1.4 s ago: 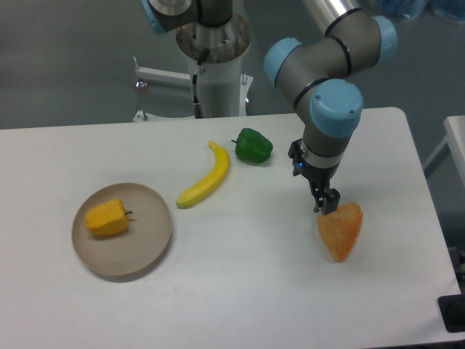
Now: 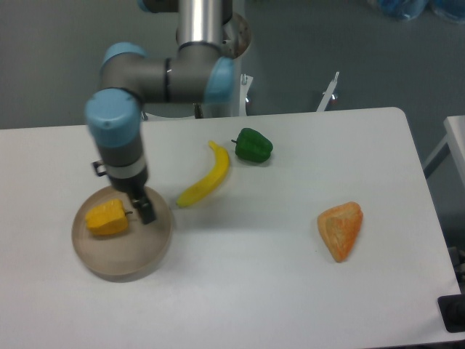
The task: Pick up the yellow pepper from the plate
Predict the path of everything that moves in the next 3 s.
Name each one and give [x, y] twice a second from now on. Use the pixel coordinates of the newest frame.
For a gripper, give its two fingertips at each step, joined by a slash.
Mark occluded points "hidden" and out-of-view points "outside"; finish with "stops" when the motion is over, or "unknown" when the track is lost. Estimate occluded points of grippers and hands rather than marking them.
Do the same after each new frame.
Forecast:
yellow pepper: [107, 217] [107, 217] [107, 219] [136, 213] [193, 206] [275, 195] [300, 196]
gripper: [144, 218]/[125, 187] [115, 231]/[101, 199] [115, 233]/[104, 206] [119, 217]/[119, 217] [201, 201]/[201, 201] [289, 194]/[289, 194] [307, 196]/[307, 196]

